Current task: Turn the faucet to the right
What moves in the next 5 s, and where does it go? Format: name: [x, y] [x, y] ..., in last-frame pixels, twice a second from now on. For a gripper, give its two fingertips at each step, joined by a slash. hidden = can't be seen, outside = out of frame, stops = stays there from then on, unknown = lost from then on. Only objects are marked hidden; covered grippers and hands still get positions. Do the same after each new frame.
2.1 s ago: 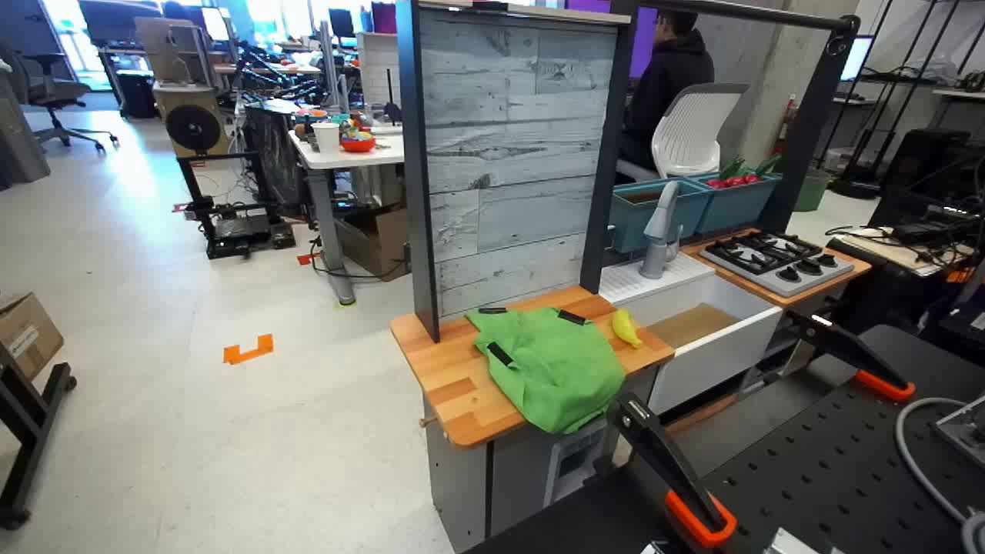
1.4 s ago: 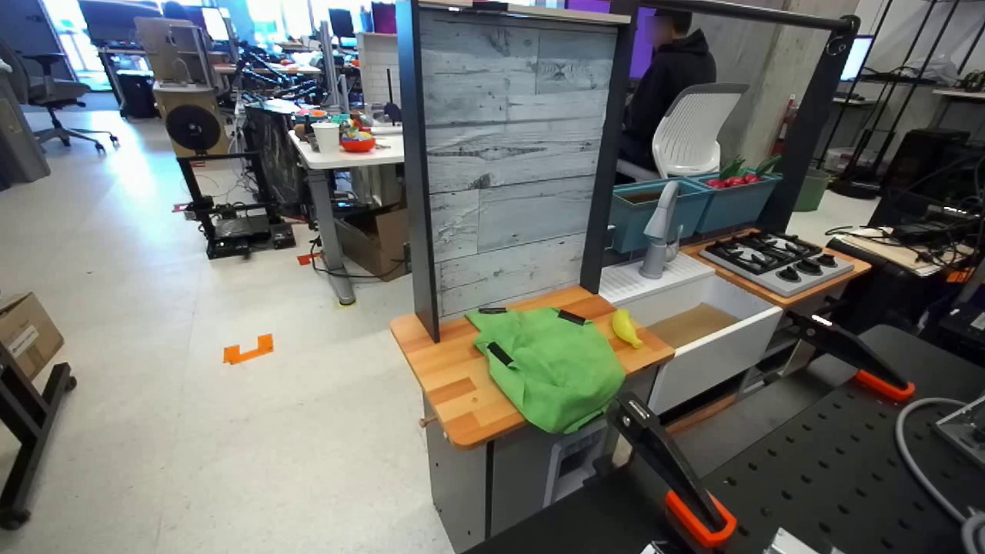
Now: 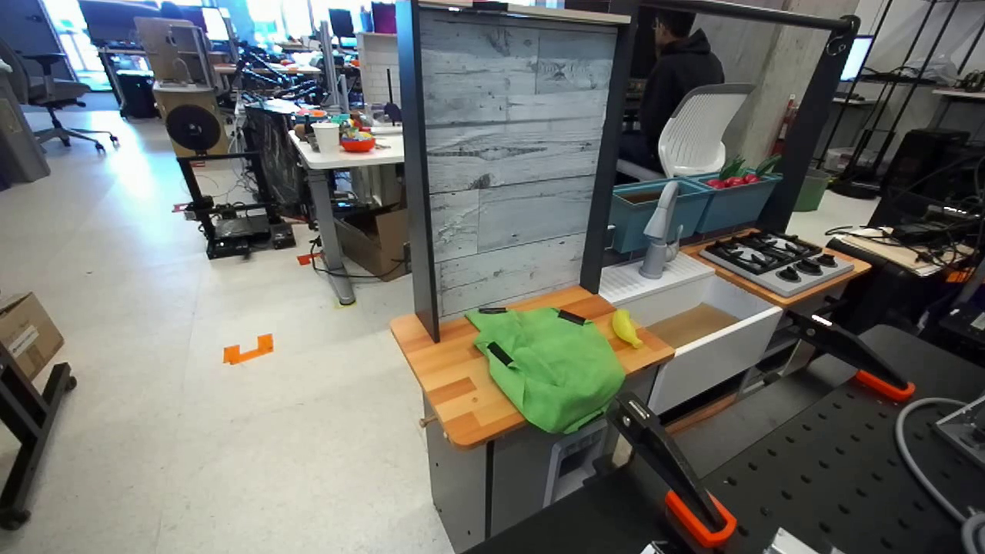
gripper: outside outside outside [693, 53]/[635, 48] [678, 114]/[625, 113] [678, 150]/[627, 148] [681, 172]/[631, 165] [692, 183]/[642, 175] [709, 190]/[657, 185] [713, 203]/[660, 201] [702, 207]/[651, 204]

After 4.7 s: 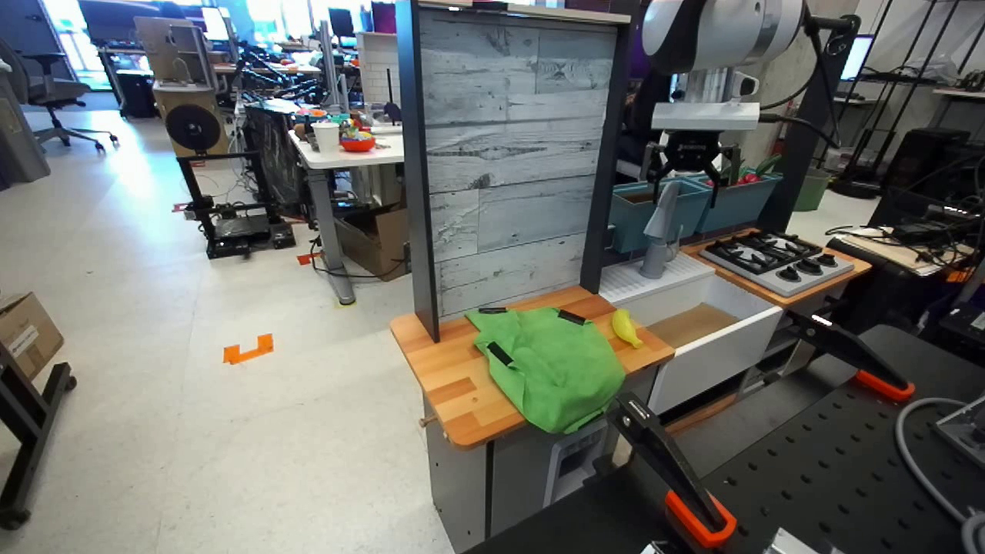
gripper: [709, 206]/[657, 204] [699, 206]/[648, 203] [677, 211]/[653, 209] [669, 211]/[655, 210] [670, 210]/[656, 210] [683, 212]/[670, 212] [699, 215]/[686, 215] [700, 215]/[687, 215] [707, 215]/[687, 216] [724, 209]/[682, 212] [721, 208]/[679, 211]

